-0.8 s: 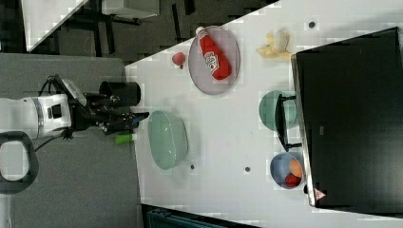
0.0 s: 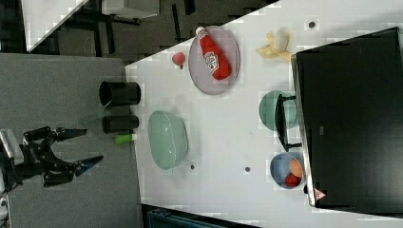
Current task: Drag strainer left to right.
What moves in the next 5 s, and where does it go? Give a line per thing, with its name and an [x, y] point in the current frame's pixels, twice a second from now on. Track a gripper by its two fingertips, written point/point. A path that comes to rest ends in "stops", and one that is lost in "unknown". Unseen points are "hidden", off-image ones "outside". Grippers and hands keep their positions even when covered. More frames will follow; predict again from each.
green oval strainer: [167, 140] [167, 140] [168, 140] [168, 140] [168, 139] [169, 139] [176, 140] [185, 139] [198, 137] [215, 137] [224, 136]
black robot gripper: [86, 132]/[103, 157] [101, 138]/[112, 161] [115, 143]/[123, 165] [134, 137]/[141, 160] [153, 131]/[158, 155] [172, 125]/[175, 150] [180, 127]/[182, 152] [190, 126]/[192, 152] [203, 120]/[207, 149] [223, 120]/[226, 150] [235, 118]/[239, 149]

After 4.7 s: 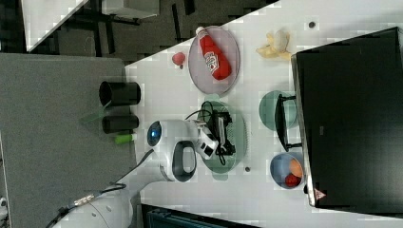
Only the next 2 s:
green oval strainer: [222, 137] [227, 135] [231, 134] stops
black robot gripper: [231, 120]/[234, 150] [239, 117]/[243, 148] [242, 116]/[248, 146] [190, 122]/[202, 147] [146, 127]/[164, 148]

